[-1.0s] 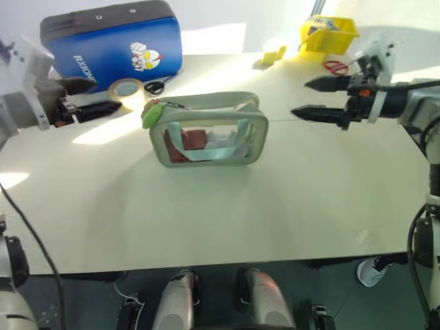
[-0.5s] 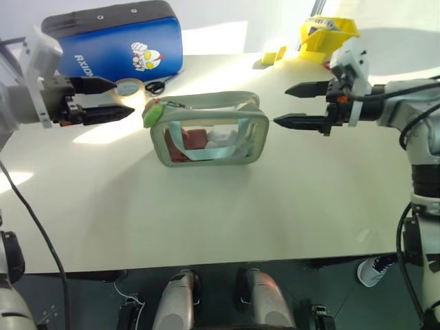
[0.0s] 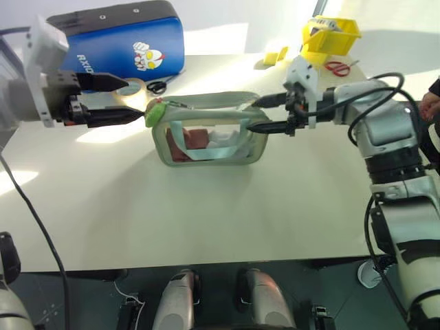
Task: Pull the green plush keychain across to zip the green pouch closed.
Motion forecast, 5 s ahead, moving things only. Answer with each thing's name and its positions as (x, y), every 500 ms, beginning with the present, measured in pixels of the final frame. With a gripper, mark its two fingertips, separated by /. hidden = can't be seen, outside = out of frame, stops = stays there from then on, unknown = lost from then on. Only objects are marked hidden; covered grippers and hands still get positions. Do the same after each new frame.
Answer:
green plush keychain: (155, 113) (148, 111) (162, 103) (181, 96) (185, 105) (185, 105) (187, 104) (188, 103) (212, 84) (253, 98) (267, 152)
left gripper: (129, 84)/(145, 113) (119, 108)/(139, 129) (152, 105)/(165, 118) (183, 92)/(186, 96) (164, 85)/(174, 113) (151, 120)/(161, 135) (154, 123)/(161, 134) (157, 126)/(160, 133) (160, 127)/(162, 132) stops
right gripper: (251, 105)/(246, 128) (236, 120)/(233, 127) (233, 119)/(230, 126) (233, 118)/(230, 124) (234, 119)/(230, 126) (234, 119)/(230, 126) (213, 111)/(210, 123) (193, 102)/(190, 119) (211, 83)/(206, 93) (249, 95)/(245, 102) (263, 152)/(260, 157)

